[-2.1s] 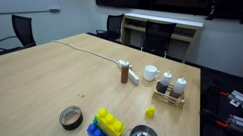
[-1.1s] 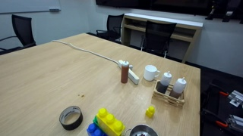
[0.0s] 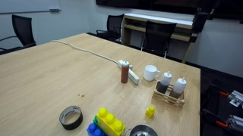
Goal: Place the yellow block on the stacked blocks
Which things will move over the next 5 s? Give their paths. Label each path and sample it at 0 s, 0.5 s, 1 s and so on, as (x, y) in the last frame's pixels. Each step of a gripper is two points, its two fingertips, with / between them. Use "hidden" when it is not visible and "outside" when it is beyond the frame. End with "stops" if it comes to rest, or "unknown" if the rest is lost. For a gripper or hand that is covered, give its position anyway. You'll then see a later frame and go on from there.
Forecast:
gripper: (192, 35)/(192, 42) (190, 35)/(190, 41) (169, 59)/(170, 68) (164, 63)/(165, 72) (155, 78)/(154, 88) (151, 91)/(148, 101) (152, 94)/(146, 103) (156, 108)/(146, 116) (156, 109)/(146, 116) (153, 105)/(144, 113) (153, 106)/(144, 115)

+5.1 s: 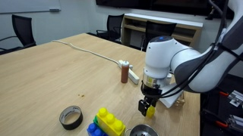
small yellow block: (150, 112) (149, 113) (145, 105) (136, 93) (123, 85) (112, 84) (104, 88) (98, 95) (97, 99) (97, 104) (97, 106)
gripper: (153, 106)/(144, 115) (149, 111)/(146, 115) (146, 104)/(142, 108) (136, 91)/(132, 95) (123, 83)/(119, 87) (113, 82)/(109, 86) (103, 84)/(99, 89) (98, 94)/(94, 99) (98, 96)/(92, 101) (99, 102)/(93, 108) (98, 105)/(92, 111)

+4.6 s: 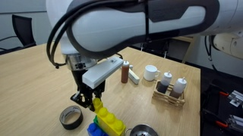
small yellow block: (97, 106) (96, 106) (96, 110) (96, 113) (93, 111) (88, 107) (85, 108) (79, 110) (77, 106) (80, 101) (83, 98)
stack of multicoloured blocks: (106, 127) (106, 127) (106, 127) (105, 128) (103, 127) (98, 125) (95, 126) (88, 127) (85, 124) (84, 120) (85, 116)
black tape roll: (71, 118) (71, 118) (71, 118) (71, 118) (71, 118) (71, 118) (71, 118) (71, 118) (71, 117) (71, 112) (71, 106)
gripper: (98, 103)/(93, 109) (98, 105)/(92, 111) (98, 110)/(92, 116) (98, 114)/(92, 120) (95, 113)/(89, 118) (90, 110)/(83, 115) (89, 111)/(82, 116) (84, 113)/(76, 118) (81, 111)/(73, 115) (84, 99)/(76, 102) (86, 93)/(79, 96)

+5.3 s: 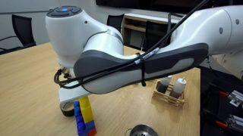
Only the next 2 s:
gripper: (86, 94)/(79, 96) (89, 96)/(73, 101) (87, 92)/(66, 99) (84, 78)/(63, 84) (81, 71)/(58, 74)

